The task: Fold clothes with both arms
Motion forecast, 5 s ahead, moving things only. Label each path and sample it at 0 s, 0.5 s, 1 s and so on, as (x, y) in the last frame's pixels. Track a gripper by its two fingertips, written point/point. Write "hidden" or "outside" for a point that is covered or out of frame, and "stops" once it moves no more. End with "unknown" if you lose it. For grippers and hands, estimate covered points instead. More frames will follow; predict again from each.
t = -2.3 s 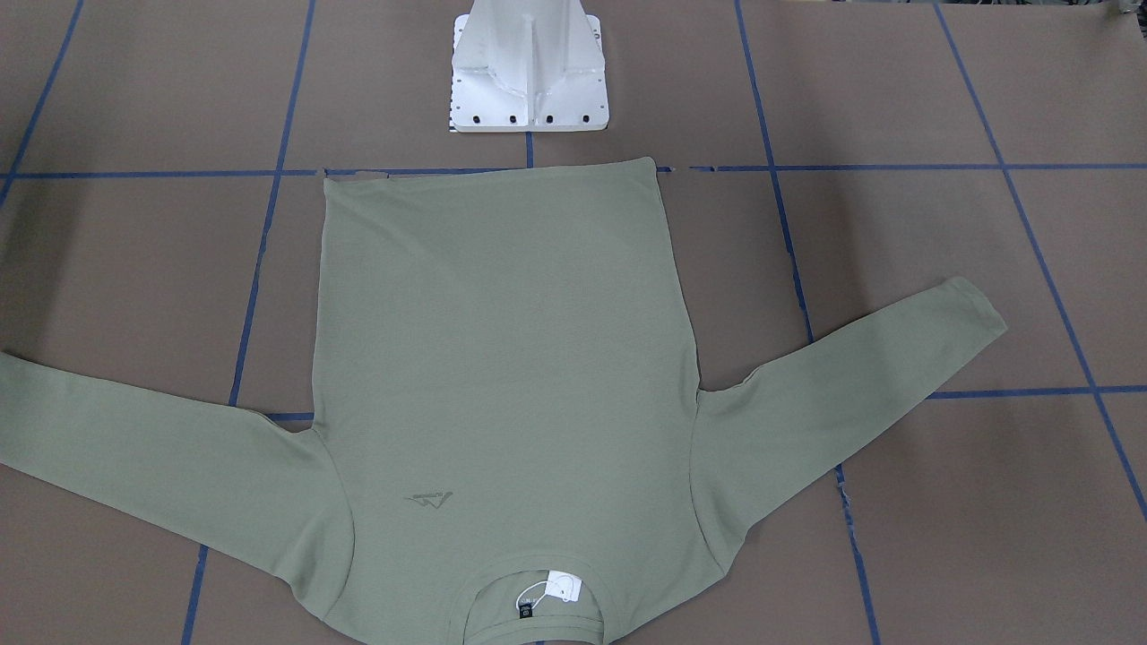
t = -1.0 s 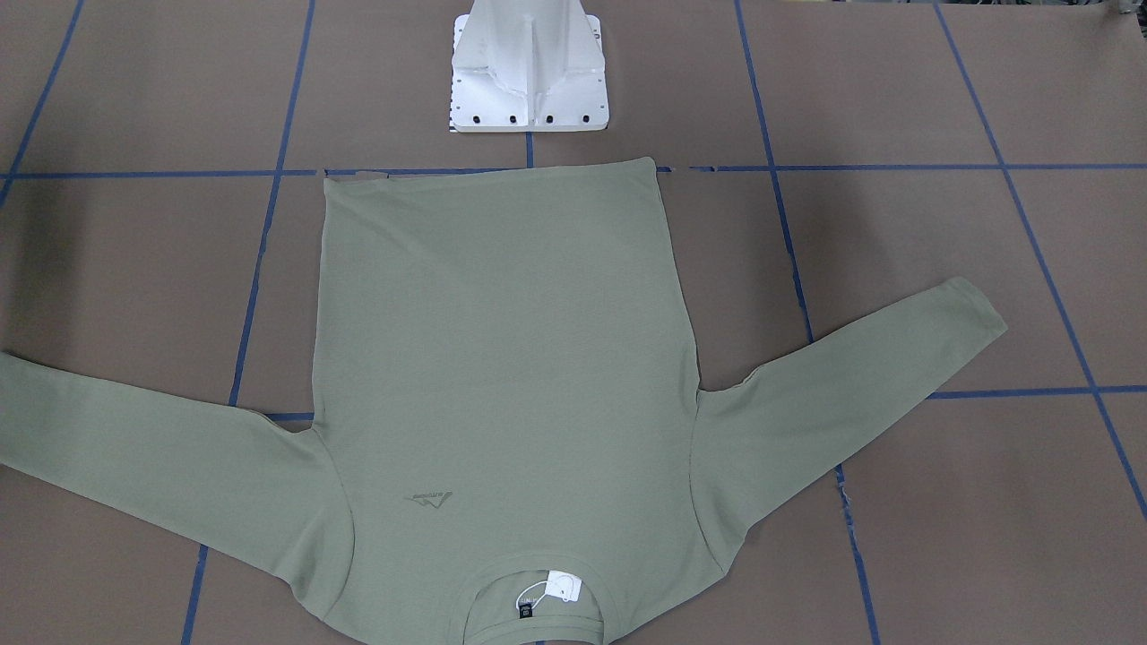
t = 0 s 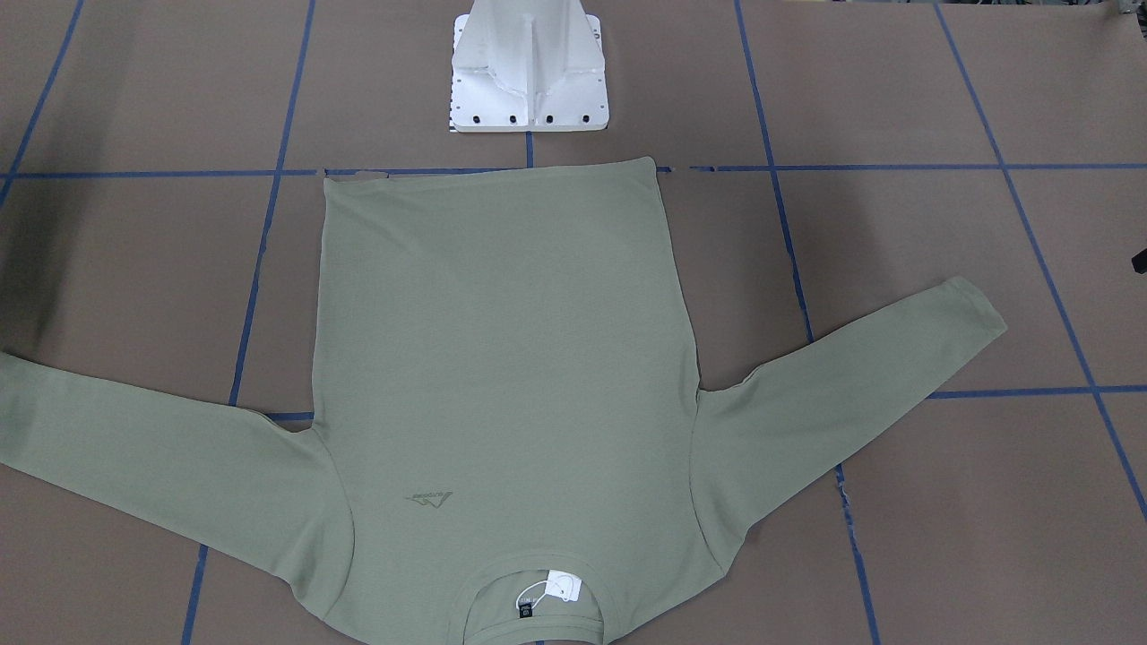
green long-sleeved shirt: (504, 416) (504, 416) (504, 416) (504, 416) (504, 416) (504, 416) (504, 416) (505, 416) (509, 416) (516, 415) (538, 413)
robot's right gripper: outside outside outside (3, 393)/outside (2, 394)/outside outside outside (3, 397)/(1, 398) (44, 404)/(42, 405) (237, 427)/(235, 428) (496, 404)/(493, 406)

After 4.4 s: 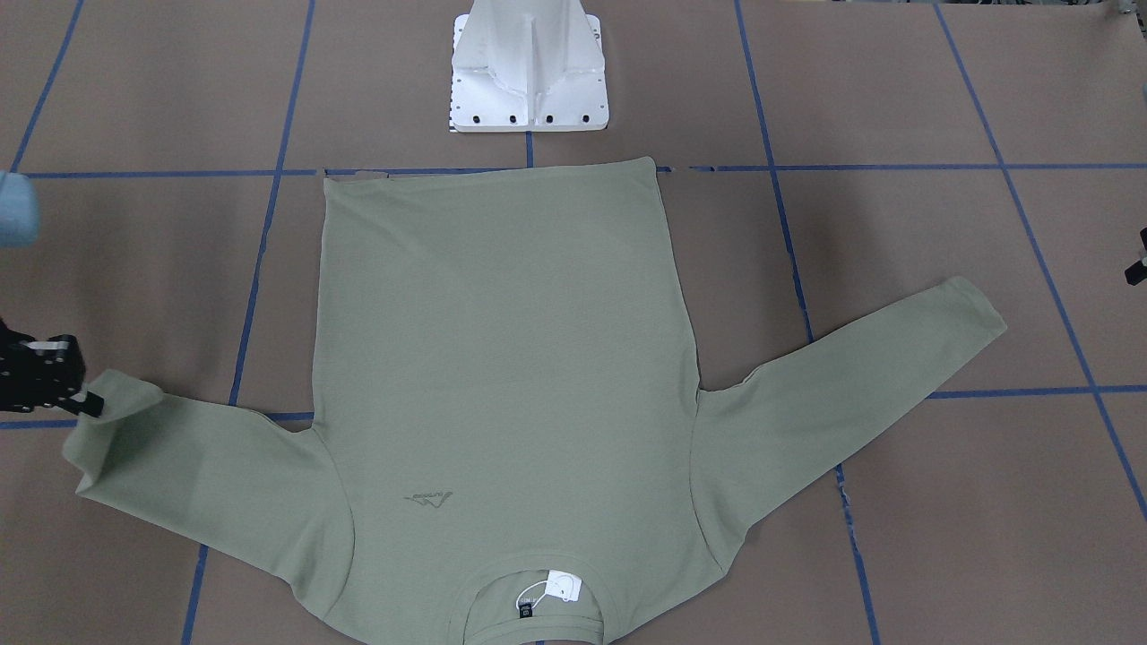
green long-sleeved shirt: (513, 416) (535, 414) (551, 412) stops
robot's left gripper: outside/(1129, 281) outside/(1129, 281) outside/(1130, 282) outside/(1129, 282) outside/(1140, 286) outside outside/(1121, 292) (1080, 284)/(1023, 281) (1038, 290)/(986, 299) (1024, 301)/(974, 312) (1002, 302)/(954, 312)
robot's right gripper: (204, 425)/(201, 426) (454, 413)/(451, 414) (675, 368)/(672, 369) (678, 376)/(675, 377) (749, 366)/(725, 375) (777, 353)/(705, 373) (655, 357)/(575, 363) (412, 353)/(332, 353) (269, 325)/(186, 330) (253, 320)/(170, 325) (253, 319)/(170, 325)

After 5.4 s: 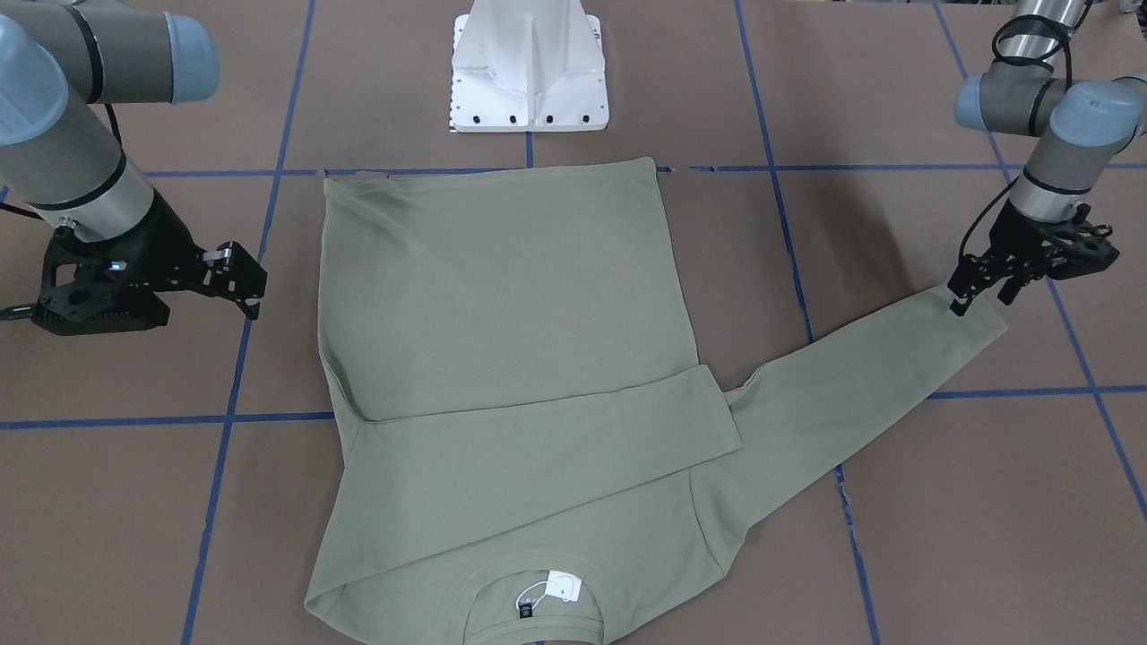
green long-sleeved shirt: (557, 410) (557, 410) (557, 410) (557, 410) (557, 410) (544, 412) (532, 414) (524, 413) (517, 412) stops
robot's left gripper: (1000, 303)/(955, 313) (999, 305)/(958, 314) (995, 310)/(964, 317) (980, 315)/(975, 316) (959, 314)/(959, 314) (892, 345)/(891, 345) (795, 375)/(795, 376) (644, 380)/(644, 380) (437, 352)/(436, 352) (401, 375)/(400, 375) (326, 343)/(322, 344)
robot's right gripper: (253, 316)/(170, 322) (254, 314)/(171, 320) (254, 314)/(171, 320) (255, 315)/(171, 321) (253, 314)/(169, 320) (206, 305)/(122, 308) (105, 287)/(18, 289) (37, 271)/outside (19, 268)/outside stops

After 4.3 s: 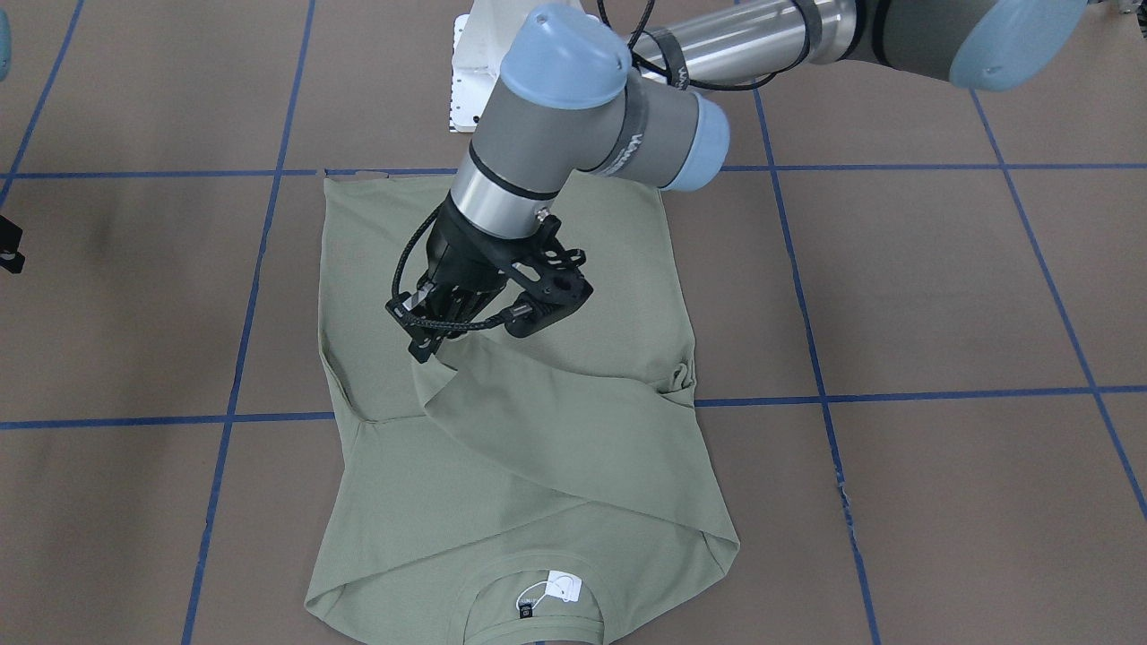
robot's left gripper: (411, 368)/(410, 368) (364, 365)/(363, 365) (310, 327)/(282, 334) (360, 320)/(290, 330) (465, 310)/(396, 311) (617, 257)/(551, 244) (687, 239)/(621, 220) (691, 239)/(626, 220) (694, 234)/(629, 215) (702, 224)/(637, 205) (701, 221)/(636, 201)
robot's right gripper: (18, 269)/outside (19, 270)/outside (19, 273)/outside (24, 273)/outside (80, 275)/(4, 276) (174, 248)/(108, 250) (296, 218)/(238, 214) (341, 196)/(286, 191) (354, 191)/(301, 185) (364, 203)/(314, 197) (362, 205)/(322, 201)

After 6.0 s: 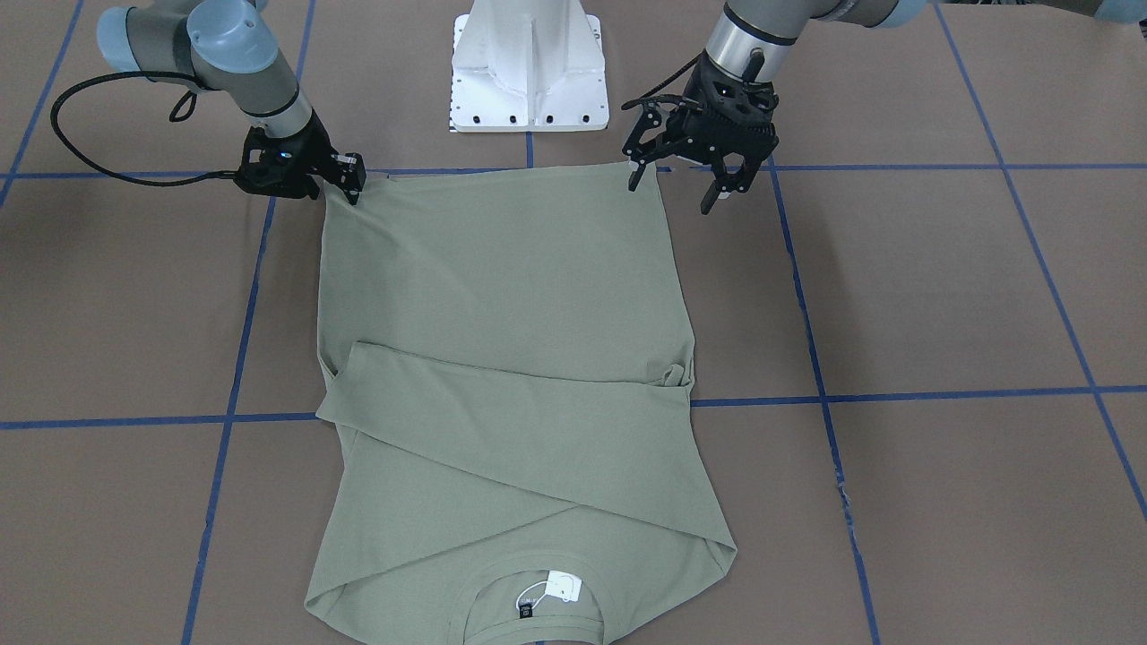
robot's left gripper: (700, 211)/(634, 189) (699, 209)/(633, 187) (699, 207)/(633, 184) (706, 212)/(641, 195) (689, 189)/(631, 183) (673, 161)/(620, 164) (673, 167)/(622, 173) (668, 166)/(624, 172) (665, 169)/(628, 174) (663, 172)/(632, 176) (650, 172)/(640, 173)
robot's right gripper: (357, 202)/(321, 197) (357, 200)/(324, 196) (344, 199)/(343, 199) (349, 196)/(347, 196) stops

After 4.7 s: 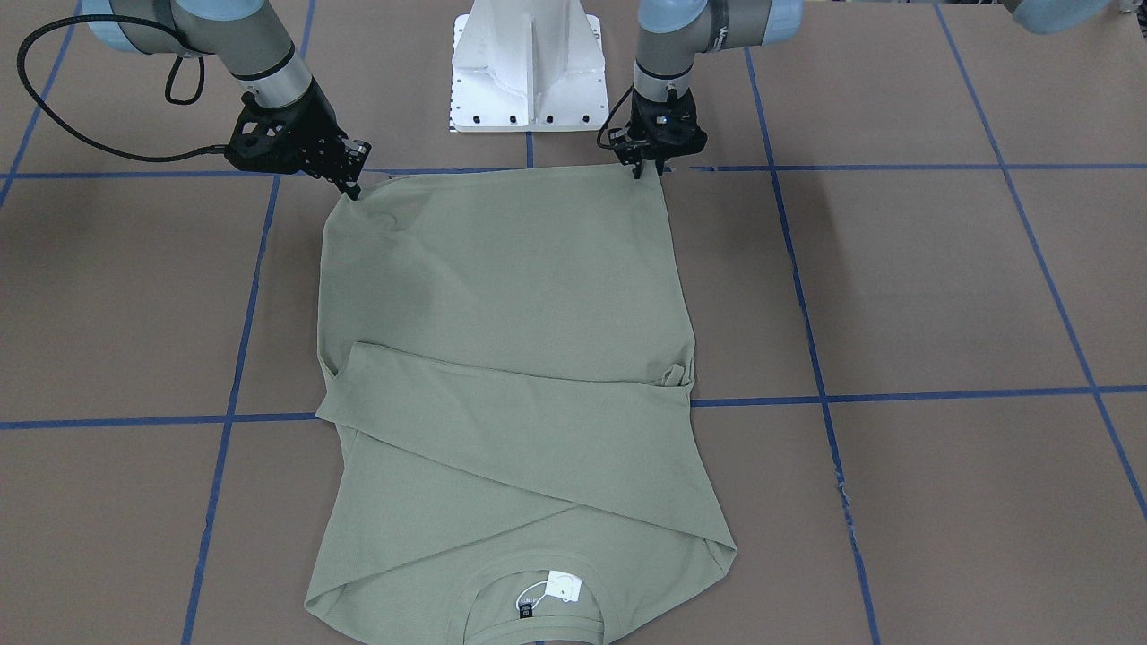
green long-sleeved shirt: (511, 412) (511, 411) (510, 404) (509, 381) (508, 356) (506, 330) (506, 329) (506, 366) (507, 403) (508, 417) (508, 421)
robot's left gripper: (658, 172)/(635, 176) (646, 169)/(640, 170) (644, 159)/(641, 159) (649, 132)/(647, 132) (649, 78)/(646, 78) (654, 73)/(652, 73) (661, 121)/(658, 121) (683, 194)/(680, 194) (701, 274)/(699, 274) (727, 377)/(724, 378) (728, 446)/(725, 446)
robot's right gripper: (357, 198)/(356, 198) (357, 197)/(355, 197) (355, 190)/(353, 190) (330, 154)/(328, 154) (329, 96)/(327, 96) (323, 84)/(321, 84) (326, 159)/(325, 159) (311, 259)/(309, 259) (264, 340)/(262, 339) (263, 395)/(261, 394) (277, 425)/(275, 424)

